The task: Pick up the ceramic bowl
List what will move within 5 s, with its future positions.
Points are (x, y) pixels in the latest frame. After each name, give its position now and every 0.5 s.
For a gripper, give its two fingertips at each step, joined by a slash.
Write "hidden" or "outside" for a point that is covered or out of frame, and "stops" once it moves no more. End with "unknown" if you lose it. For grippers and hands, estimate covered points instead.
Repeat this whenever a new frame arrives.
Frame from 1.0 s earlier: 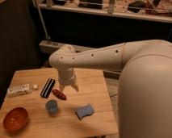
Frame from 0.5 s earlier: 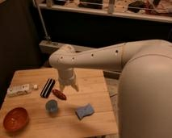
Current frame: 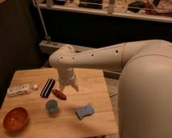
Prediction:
robot's right gripper: (61, 90)/(77, 89) (61, 90)/(77, 89) (61, 90)/(77, 89) (57, 91)/(74, 88) (44, 100)/(61, 93) (25, 117)/(43, 103) (18, 124)/(35, 108) (15, 124)/(33, 109) (16, 120)/(33, 107) (18, 120)/(34, 106) (20, 119)/(35, 106)

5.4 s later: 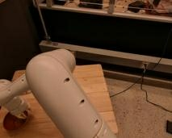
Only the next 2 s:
red-brown ceramic bowl: (16, 119) (13, 118) (10, 117) (11, 114) (15, 111)
robot's right gripper: (23, 119)/(30, 112) (25, 117)/(26, 116) (18, 112)/(19, 111) (23, 102)/(24, 102) (28, 101)/(29, 101)

